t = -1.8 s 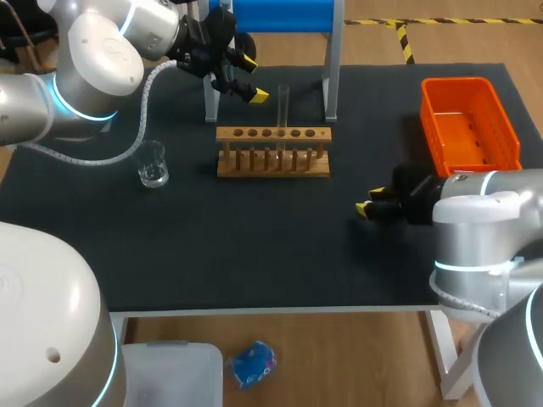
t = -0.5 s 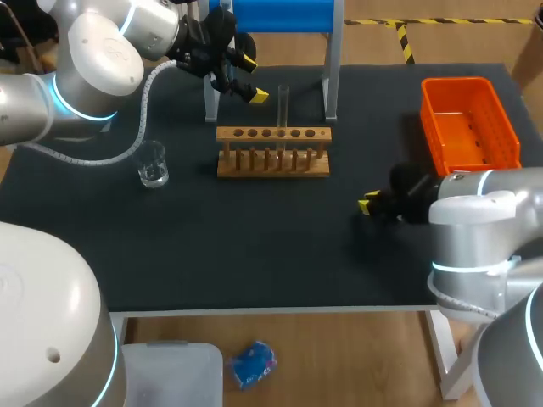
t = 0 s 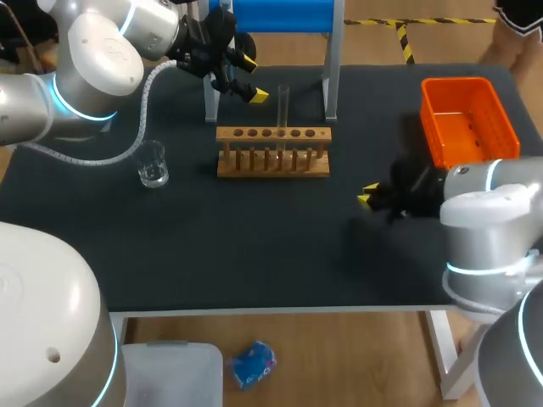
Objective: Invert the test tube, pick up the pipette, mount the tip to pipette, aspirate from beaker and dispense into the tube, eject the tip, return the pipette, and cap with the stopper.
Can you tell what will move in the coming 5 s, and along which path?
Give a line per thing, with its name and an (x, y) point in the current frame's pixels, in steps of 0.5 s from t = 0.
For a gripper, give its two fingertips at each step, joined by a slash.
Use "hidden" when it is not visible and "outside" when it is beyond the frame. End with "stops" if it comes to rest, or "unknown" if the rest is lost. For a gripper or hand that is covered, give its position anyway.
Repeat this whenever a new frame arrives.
small white stopper: (367, 196) (378, 178) (378, 139) (354, 105) (347, 98) (335, 87) (303, 73) (289, 72) (284, 72) stops
robot's right gripper: (358, 199)/(361, 194) (368, 183)/(370, 177) (373, 147)/(373, 141) (343, 106)/(343, 99) (339, 106)/(340, 99) (326, 95)/(327, 89) (295, 80)/(295, 74) (279, 78)/(279, 72) (276, 81)/(276, 76) stops

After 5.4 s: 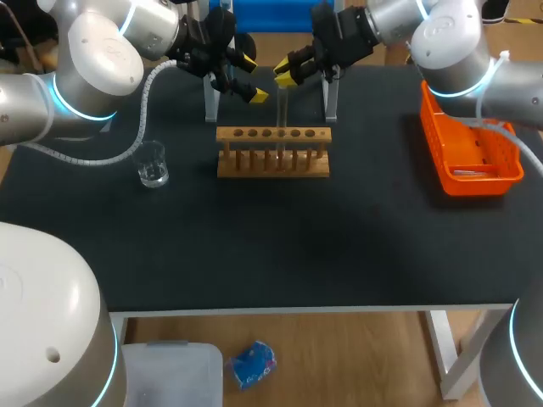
small white stopper: (282, 75) (282, 78) (282, 81) (283, 83) stops
robot's right gripper: (274, 83)/(273, 77) (273, 83)/(272, 77) (273, 87)/(272, 81) (274, 90)/(274, 85) (275, 93)/(274, 88) (275, 97)/(274, 88) (276, 103)/(273, 74) (277, 86)/(275, 69) (277, 77)/(277, 76) stops

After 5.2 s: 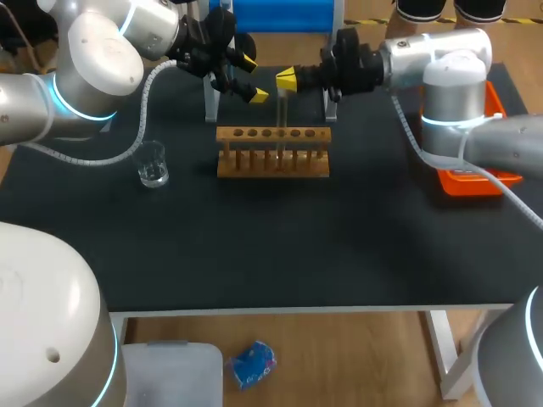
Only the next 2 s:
robot's right gripper: (274, 82)/(274, 81) (273, 84)/(273, 84) (273, 83)/(273, 83) (276, 71)/(276, 71) (294, 81)/(291, 69)

